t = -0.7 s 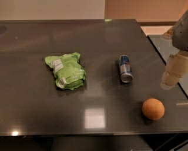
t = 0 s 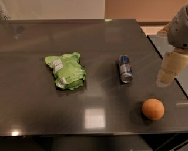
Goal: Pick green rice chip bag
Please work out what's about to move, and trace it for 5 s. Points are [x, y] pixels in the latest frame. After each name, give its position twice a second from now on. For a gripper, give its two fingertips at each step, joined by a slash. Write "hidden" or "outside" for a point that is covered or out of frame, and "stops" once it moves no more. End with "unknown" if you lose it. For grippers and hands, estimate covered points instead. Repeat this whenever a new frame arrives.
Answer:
green rice chip bag: [67, 71] [67, 71] [67, 71] [67, 71] [67, 71] [67, 71] [67, 71] [67, 71] [67, 71] [67, 69] [68, 62]
robot gripper with beige fingers: [161, 86]/[158, 35] [139, 86]/[135, 36] [116, 86]/[112, 36] [98, 87]/[94, 39] [85, 89]/[83, 45] [75, 90]/[75, 49] [71, 91]/[71, 53] [69, 91]/[69, 58] [69, 88]/[69, 64] [69, 83]/[70, 69] [71, 75]/[72, 65]

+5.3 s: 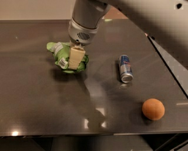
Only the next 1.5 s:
green rice chip bag: [69, 57] [69, 52] [70, 48] [70, 45]
robot gripper with beige fingers: [73, 70]/[73, 60] [74, 65]/[74, 56] [75, 61]/[75, 51] [76, 58]/[76, 49]

